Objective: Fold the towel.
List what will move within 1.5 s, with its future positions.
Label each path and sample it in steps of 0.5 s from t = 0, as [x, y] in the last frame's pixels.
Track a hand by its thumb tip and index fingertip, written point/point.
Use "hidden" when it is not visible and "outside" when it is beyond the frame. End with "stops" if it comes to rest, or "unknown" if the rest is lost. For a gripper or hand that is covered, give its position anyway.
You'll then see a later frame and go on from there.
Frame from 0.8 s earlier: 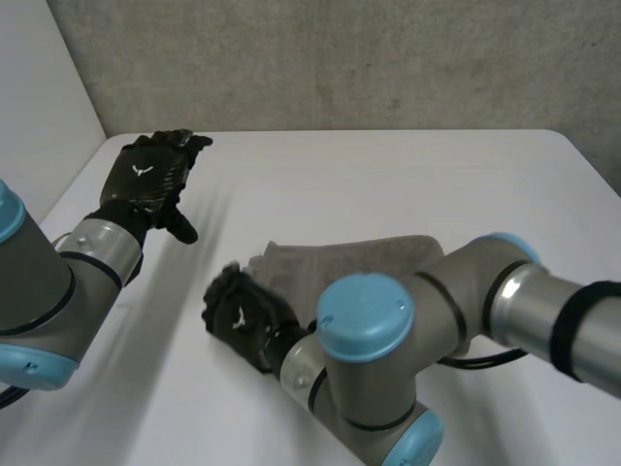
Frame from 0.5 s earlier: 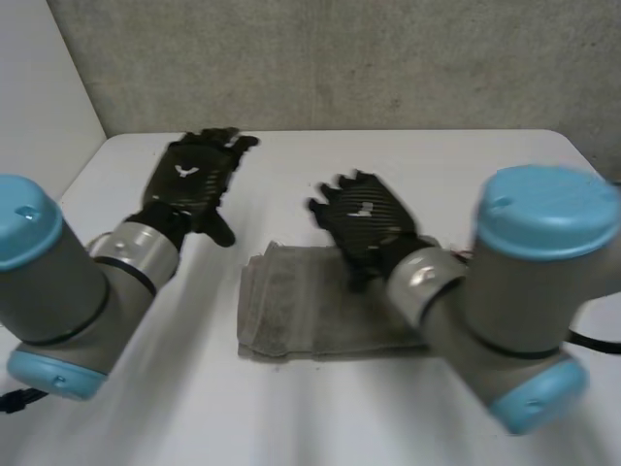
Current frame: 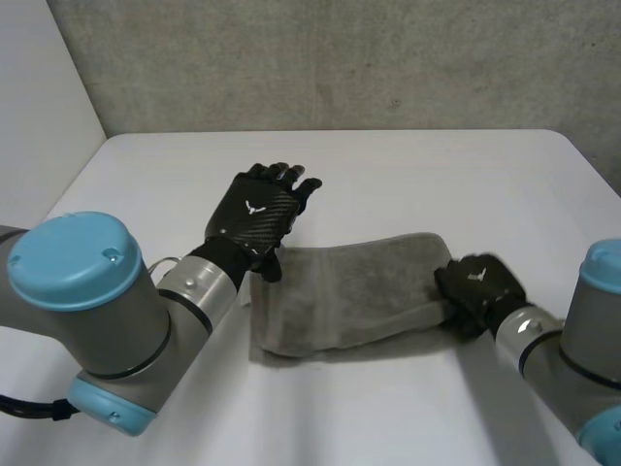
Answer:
gray towel: [351, 297] [322, 308] [325, 311] [328, 314]
left robot hand: [274, 279]/[319, 183] [236, 257]/[273, 155] [261, 292]/[285, 195] [286, 326]/[298, 235]
right robot hand: [455, 325]/[440, 288] [262, 360]/[234, 342] [315, 340]/[284, 295] [369, 320]/[334, 248]

